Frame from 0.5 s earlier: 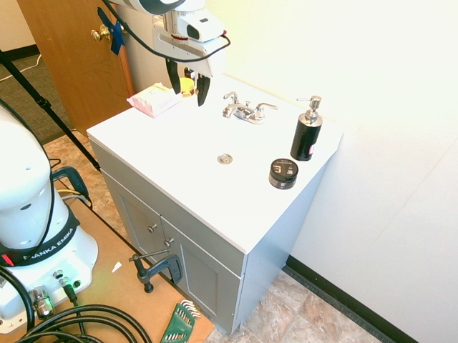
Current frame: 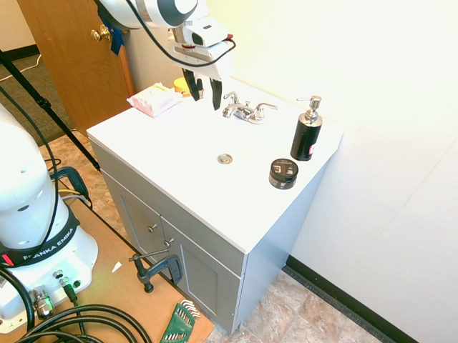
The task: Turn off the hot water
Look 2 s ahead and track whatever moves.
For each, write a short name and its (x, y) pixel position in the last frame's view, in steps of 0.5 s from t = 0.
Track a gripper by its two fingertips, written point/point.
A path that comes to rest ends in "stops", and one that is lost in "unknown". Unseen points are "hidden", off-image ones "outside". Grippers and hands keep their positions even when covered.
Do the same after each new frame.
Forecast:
gripper: (215, 106)/(197, 97) (241, 99)/(227, 95) (242, 100)/(229, 97) (239, 94)/(226, 90) (220, 97)/(204, 87)

